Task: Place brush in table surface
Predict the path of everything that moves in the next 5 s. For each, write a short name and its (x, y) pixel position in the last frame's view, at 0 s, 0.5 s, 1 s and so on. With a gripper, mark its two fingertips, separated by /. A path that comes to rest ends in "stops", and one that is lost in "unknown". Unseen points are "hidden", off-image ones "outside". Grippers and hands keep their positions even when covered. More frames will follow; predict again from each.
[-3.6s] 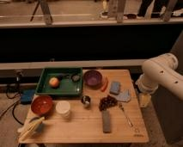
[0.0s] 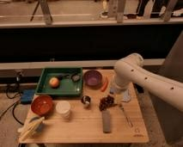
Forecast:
robot's right gripper: (114, 103)/(109, 89) (112, 98)/(111, 94) (111, 99)/(110, 97) (110, 100)/(109, 98) (109, 101)/(109, 99) (108, 102)/(105, 93) (103, 89)/(95, 71) (96, 81)/(87, 64) (86, 78)/(77, 62) (78, 76)/(70, 61) (73, 75)/(64, 61)

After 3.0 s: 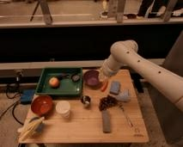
robot's right gripper: (103, 89)/(95, 71) (96, 81)/(87, 64) (86, 78)/(77, 62) (78, 76)/(70, 61) (73, 75)/(64, 61) (69, 74)/(63, 60) (67, 76)/(63, 63) (68, 80)/(64, 67) (69, 83)/(65, 70) (68, 85)/(64, 73) (67, 86)/(63, 74)

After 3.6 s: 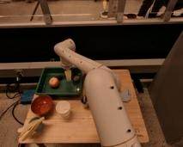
black-handled dish brush: (67, 77) (68, 77) (69, 78) (69, 78) (70, 78) (71, 78) (71, 78) (72, 79) (72, 79) (73, 79) (75, 80)
red-yellow apple: (54, 82) (55, 83) (56, 84) (56, 85) (57, 86) (58, 87) (59, 87) (60, 88) (60, 89) (61, 90) (65, 88)
robot's right gripper: (68, 81)/(64, 68) (69, 84)/(65, 71) (68, 85)/(64, 73) (67, 87)/(63, 74) (67, 87)/(64, 79) (65, 81)/(64, 79) (65, 80)/(64, 79) (66, 79)/(66, 78) (68, 79)/(67, 78) (71, 79)/(70, 78) (74, 79)/(73, 78)

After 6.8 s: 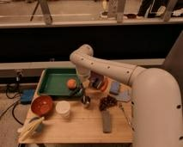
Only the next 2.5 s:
black-handled dish brush: (85, 86) (89, 82) (90, 92) (91, 104) (86, 112) (81, 118)
red-yellow apple: (72, 84) (68, 84) (67, 84) stops
robot's right gripper: (83, 86)/(82, 85) (87, 82)/(86, 81) (89, 90)/(88, 89) (91, 102)/(90, 101) (84, 111)/(84, 109) (82, 122)/(77, 110)

